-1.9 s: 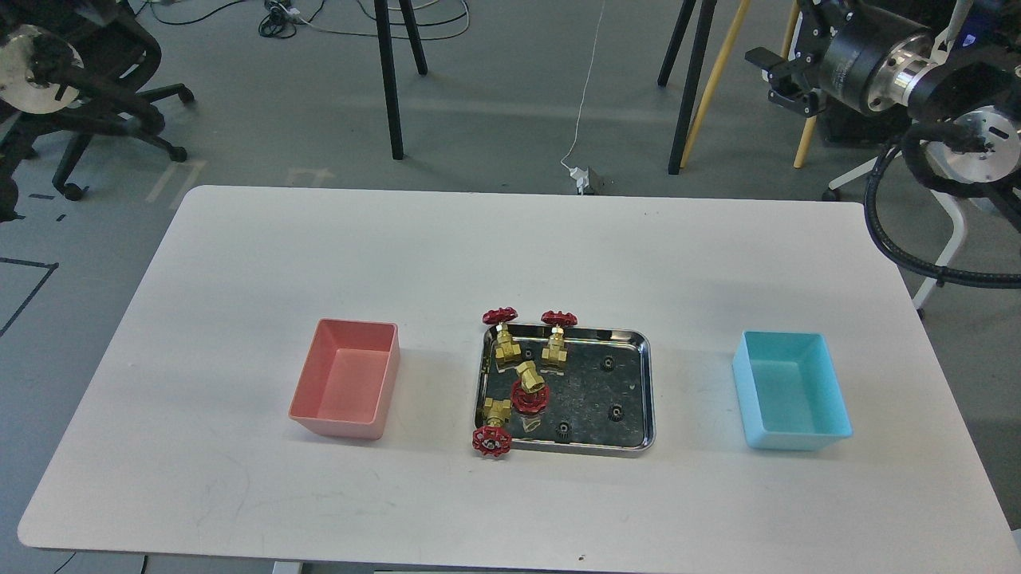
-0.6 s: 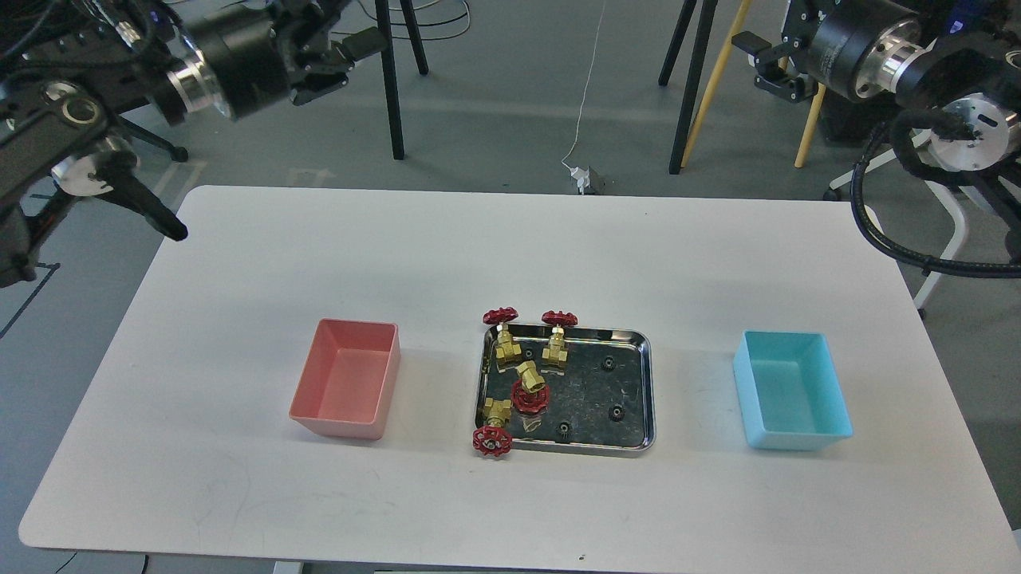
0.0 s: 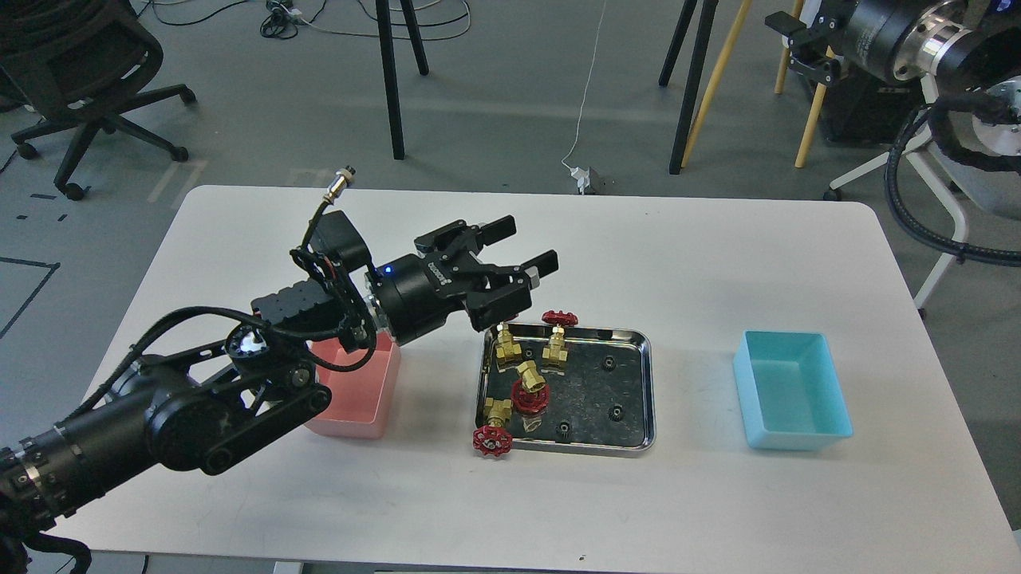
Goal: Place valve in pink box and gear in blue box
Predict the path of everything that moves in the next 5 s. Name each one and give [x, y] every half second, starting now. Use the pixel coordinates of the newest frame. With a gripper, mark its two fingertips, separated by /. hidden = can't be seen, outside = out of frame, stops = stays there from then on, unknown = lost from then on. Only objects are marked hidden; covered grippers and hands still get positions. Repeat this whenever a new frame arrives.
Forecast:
brass valve with red handwheel: [530, 387] [530, 387] [530, 387] [530, 387] [533, 387] [535, 386] [498, 344] [406, 318] [363, 336] [364, 354] [346, 399]
robot's left gripper: [551, 274]/[511, 241] [566, 350]/[528, 309] [575, 381]/[537, 344] [566, 383]/[532, 351] [561, 379]/[548, 366] [560, 371]/[554, 365] [551, 348]/[544, 341] [417, 293]/[409, 287] [368, 318]/[360, 314] [380, 339]/[359, 331] [372, 349]/[335, 336]
robot's right gripper: outside/[765, 19] outside/[778, 20] outside/[776, 29] outside/[772, 29] outside/[772, 32] outside/[775, 41] outside/[776, 43] outside/[775, 44] outside/[773, 44] outside/[761, 46] outside/[758, 46]

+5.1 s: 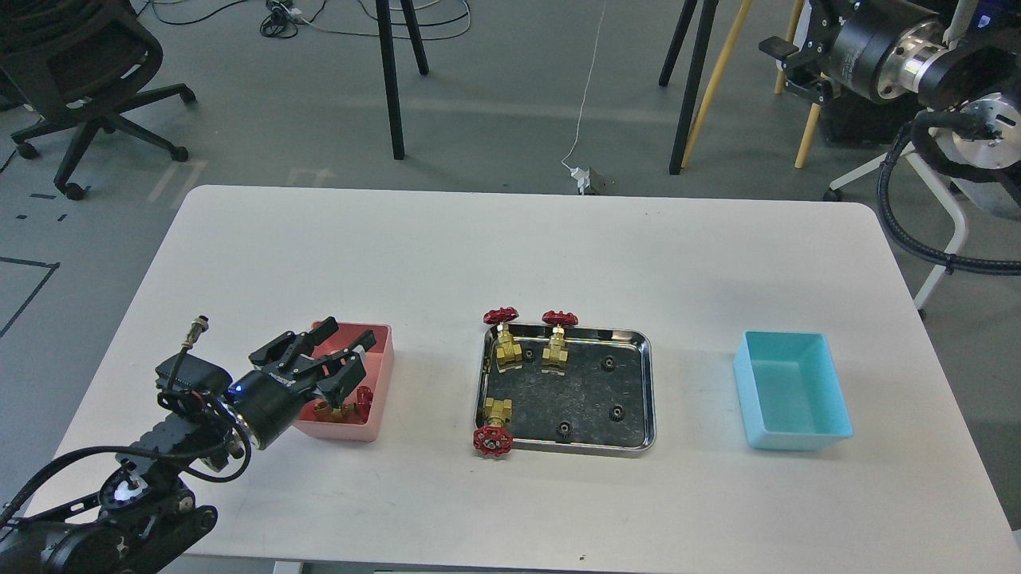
small black gear: [616, 413] [616, 413] [616, 413] [616, 413] [616, 413] [616, 413] hidden hidden [611, 427] [612, 421] [634, 372]
robot's left gripper: [367, 341]/[326, 328] [221, 46]/[209, 93] outside outside outside outside outside outside outside outside outside
robot's right gripper: outside/[758, 44] [734, 68]/[749, 133] [675, 299]/[722, 286] [627, 412]/[661, 369] [604, 418]/[637, 377] [592, 435]/[620, 395] [602, 434]/[626, 400] [596, 432]/[614, 403] [604, 432]/[617, 411] [606, 426]/[613, 415] [620, 362]/[626, 355]

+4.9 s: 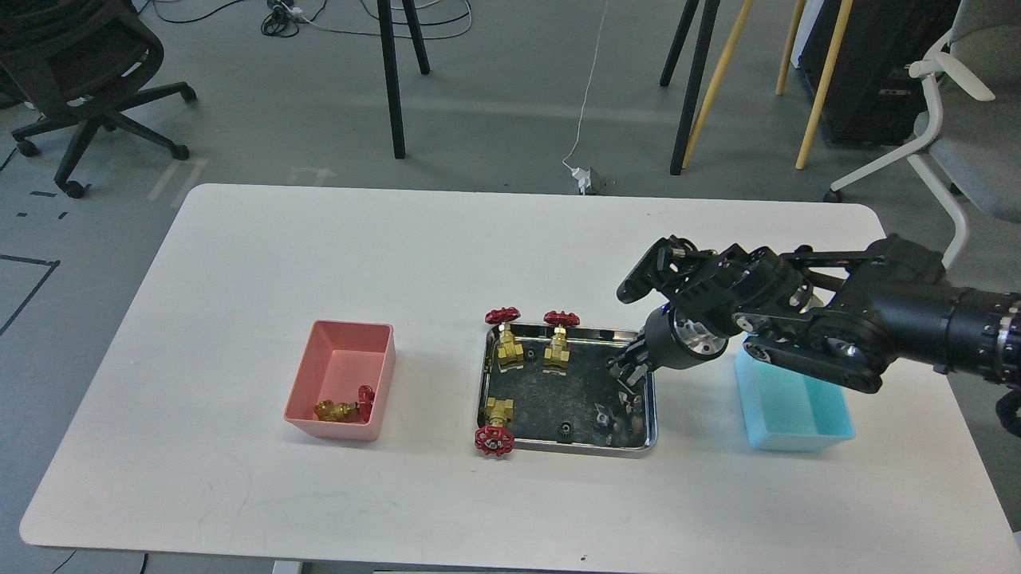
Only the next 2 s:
small black gear: [617, 375] [769, 349] [786, 389] [802, 392] [802, 392]
robot's right gripper: [610, 376]/[616, 369] [755, 348]/[764, 343] [769, 396]/[801, 379] [729, 288]/[772, 282] outside/[775, 15]

